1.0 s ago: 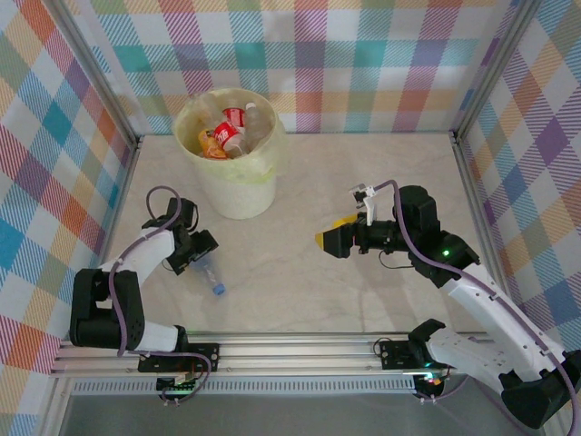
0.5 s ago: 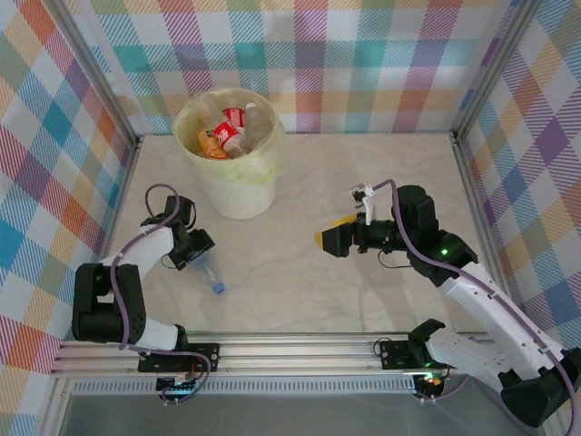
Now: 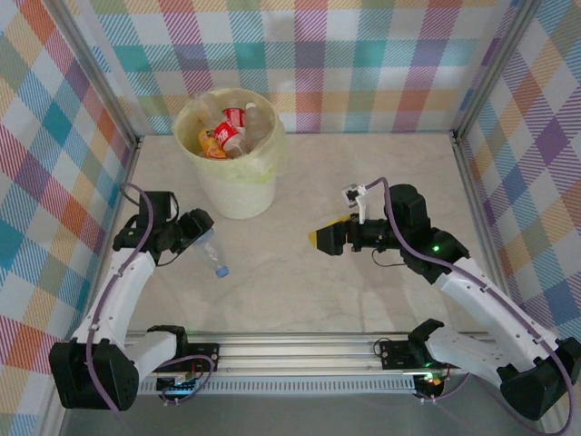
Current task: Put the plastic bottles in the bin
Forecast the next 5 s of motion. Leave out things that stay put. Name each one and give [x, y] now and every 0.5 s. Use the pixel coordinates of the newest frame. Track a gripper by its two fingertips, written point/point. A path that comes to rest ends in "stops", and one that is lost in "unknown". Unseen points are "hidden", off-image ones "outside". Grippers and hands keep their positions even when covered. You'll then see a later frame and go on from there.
clear bottle with blue cap: [209, 248] [201, 195] [202, 144] [206, 137] [210, 129] stops
cola bottle with red label: [228, 137] [228, 137] [228, 137] [228, 137] [228, 137] [229, 136] [230, 135] [232, 133] [235, 130] stops
robot's left gripper: [192, 235]/[209, 223] [184, 177]/[201, 165] [184, 135]/[199, 119] [191, 129]/[203, 110] [182, 124]/[199, 100] [158, 123]/[175, 106] [181, 129]/[199, 117] [201, 133]/[217, 124] [187, 130]/[211, 120] [176, 163]/[210, 158] [176, 229]/[208, 221]
robot's right gripper: [310, 234]/[328, 224] [314, 220]/[332, 205] [318, 214]/[337, 200] [319, 214]/[339, 199] [320, 214]/[340, 199] [321, 215]/[341, 200] [320, 215]/[340, 202] [318, 215]/[338, 203] [318, 215]/[338, 203] [335, 214]/[363, 201] [355, 224]/[388, 217]

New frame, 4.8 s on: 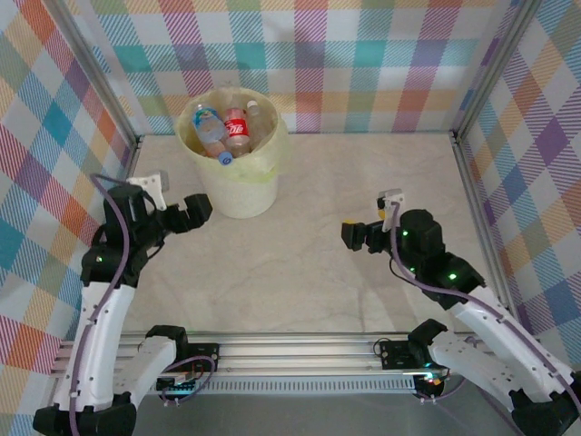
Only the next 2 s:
robot's left gripper: [174, 206]/[207, 202] [176, 244]/[207, 235] [173, 229]/[205, 226] [184, 222]/[215, 223] [190, 212]/[220, 213]
robot's right gripper: [348, 220]/[381, 210] [386, 208]/[420, 209] [388, 205]/[419, 204] [388, 214]/[418, 214] [389, 208]/[420, 209]

